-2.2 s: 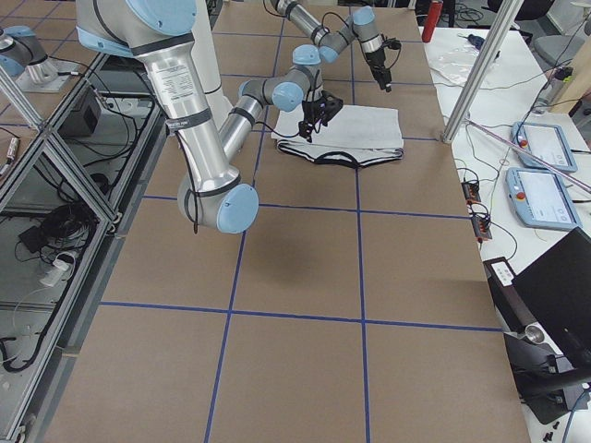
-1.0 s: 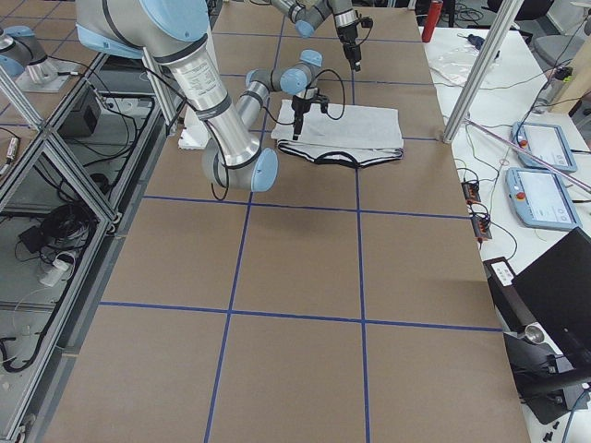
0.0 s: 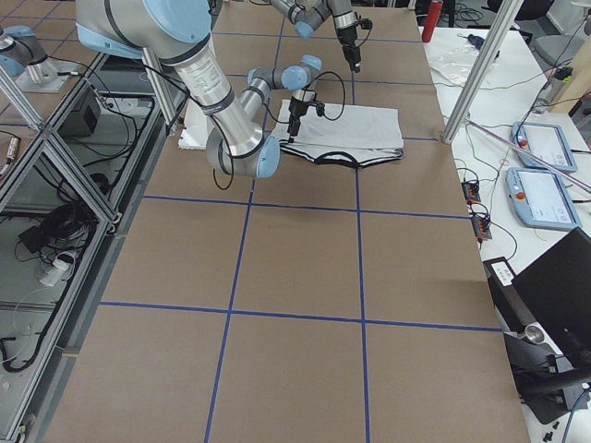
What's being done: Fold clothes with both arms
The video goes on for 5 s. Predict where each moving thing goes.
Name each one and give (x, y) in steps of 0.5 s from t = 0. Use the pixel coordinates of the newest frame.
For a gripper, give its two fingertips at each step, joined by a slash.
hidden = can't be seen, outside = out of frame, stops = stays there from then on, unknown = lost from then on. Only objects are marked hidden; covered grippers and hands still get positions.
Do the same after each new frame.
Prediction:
robot's right gripper: (289, 133)/(290, 143) (287, 138)/(288, 146) (280, 149)/(283, 158) (278, 148)/(282, 156) (283, 135)/(288, 145) (289, 130)/(293, 140) (289, 135)/(293, 144) (288, 139)/(291, 148) (291, 146)/(296, 155) (292, 150)/(297, 160) (317, 137)/(322, 147)

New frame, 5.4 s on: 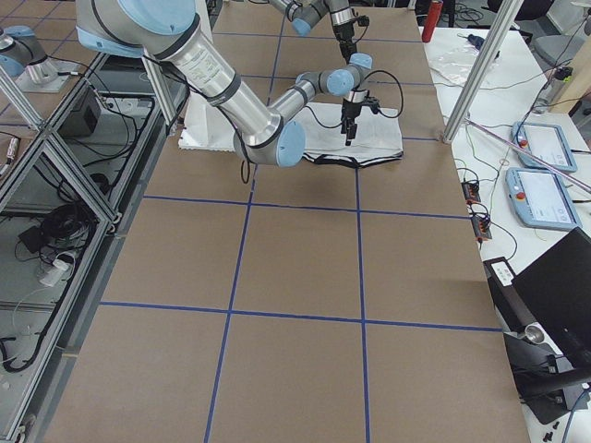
robot's right gripper: (343, 135)/(347, 146) (358, 143)/(362, 154) (364, 151)/(367, 162) (355, 142)/(355, 155) (333, 126)/(325, 139) (310, 121)/(296, 134) (292, 129)/(276, 140) (289, 134)/(274, 145) (293, 136)/(278, 146) (293, 138)/(279, 148) (288, 144)/(284, 147)

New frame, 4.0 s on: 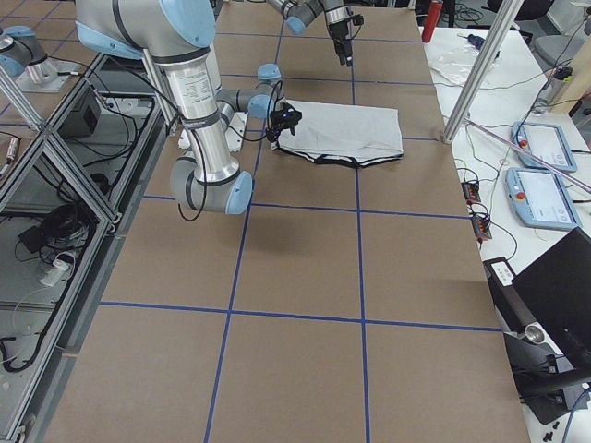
robot's left gripper: (344, 66)/(350, 68) (344, 66)/(350, 67) (343, 65)/(349, 67) (340, 63)/(346, 65) (314, 81)/(320, 83) (282, 96)/(290, 100) (267, 103)/(274, 110) (268, 105)/(274, 112) (270, 108)/(274, 112) (272, 109)/(272, 110) (271, 100)/(271, 100)
robot's right gripper: (293, 136)/(278, 146) (293, 138)/(279, 148) (288, 144)/(284, 147) (285, 142)/(283, 143) (283, 141)/(282, 142) stops

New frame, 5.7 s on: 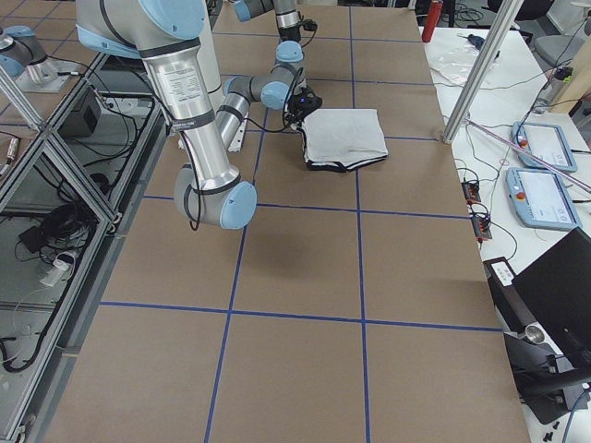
robot's left gripper: (300, 77)/(300, 77) (325, 77)/(325, 77) (339, 88)/(339, 88) (360, 90)/(363, 91) (380, 78)/(385, 81) (379, 70)/(380, 75) (370, 38)/(367, 42) (363, 12)/(359, 17) outside/(356, 1) outside outside
robot's right gripper: (303, 125)/(301, 126) (335, 122)/(334, 123) (348, 127)/(347, 128) (370, 130)/(363, 136) (404, 134)/(393, 150) (406, 154)/(399, 172) (405, 194)/(402, 216) (401, 225)/(403, 251) (394, 234)/(397, 261) (374, 240)/(376, 267) (356, 244)/(357, 272)

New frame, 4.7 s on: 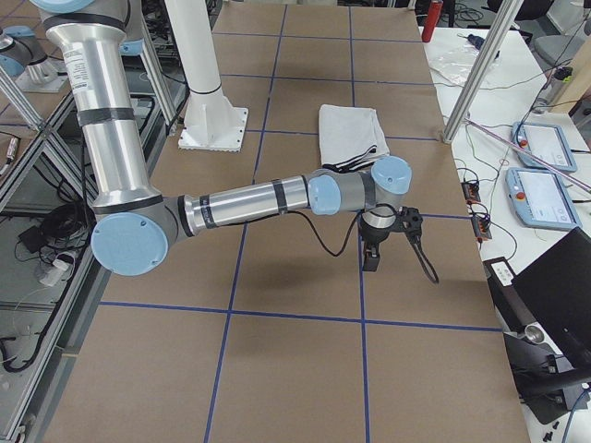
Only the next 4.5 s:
robot's right gripper: (365, 242)/(366, 269) (354, 246)/(354, 274) (351, 248)/(351, 276) (351, 244)/(351, 272) (351, 242)/(352, 269) (351, 239)/(353, 267) stops

